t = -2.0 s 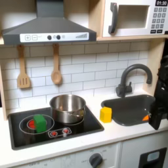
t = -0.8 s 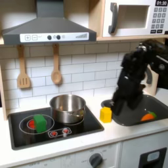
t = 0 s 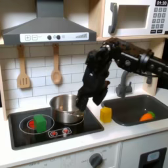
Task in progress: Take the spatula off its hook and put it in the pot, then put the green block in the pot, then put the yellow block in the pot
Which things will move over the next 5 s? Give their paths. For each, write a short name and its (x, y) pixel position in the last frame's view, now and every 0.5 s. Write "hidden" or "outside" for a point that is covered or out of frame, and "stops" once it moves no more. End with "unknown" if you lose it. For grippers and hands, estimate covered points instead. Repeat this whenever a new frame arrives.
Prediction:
gripper: (89, 102) (69, 99) (54, 90) (53, 90) (42, 87) (38, 83) (30, 81) (23, 78) (25, 73) (22, 69) (22, 69)

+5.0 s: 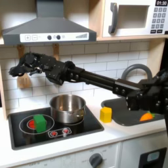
gripper: (22, 69) (19, 67) (20, 66) (20, 67) (22, 67) (22, 67) (21, 68) (21, 65) (22, 65) (22, 64) (23, 63)

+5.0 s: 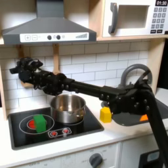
wooden slotted spatula: (24, 68) (22, 67) (23, 66) (27, 68) (33, 71) (38, 74) (44, 76) (52, 76) (57, 82) (62, 88) (64, 89)
gripper: (23, 63) (20, 63) (21, 63) (25, 63) (30, 64) (37, 71) (45, 71) (51, 73) (56, 79) (61, 85) (64, 85)

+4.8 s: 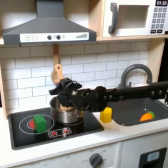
wooden slotted spatula: (63, 90) (64, 89) (65, 93) (67, 97) (73, 98) (68, 98) (64, 97) (61, 95) (66, 95) (71, 96) (66, 97)
gripper: (63, 86) (64, 86) (64, 90) (65, 93) (72, 96) (74, 96) (60, 94) (56, 92) (64, 91) (70, 93) (67, 95)

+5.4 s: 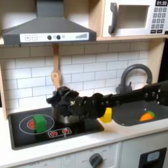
wooden slotted spatula: (60, 97) (59, 95) (60, 93) (67, 93) (71, 93) (62, 92) (54, 92) (53, 91) (56, 91) (58, 95) (59, 100)
stainless steel pot: (69, 109) (67, 109) (66, 109) (66, 109) (66, 109) (65, 109) (64, 109) stops
gripper: (59, 94) (52, 92) (58, 89) (66, 89) (69, 89) (62, 92) (51, 88) (53, 85) (58, 87) (54, 88) (56, 83)

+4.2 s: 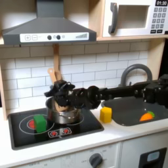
wooden slotted spatula: (57, 91) (58, 97) (60, 102) (60, 104) stops
gripper: (56, 88) (55, 87) (57, 81) (62, 78) (69, 80) (57, 77) (47, 80) (46, 80) (46, 79) (40, 81) (40, 86)

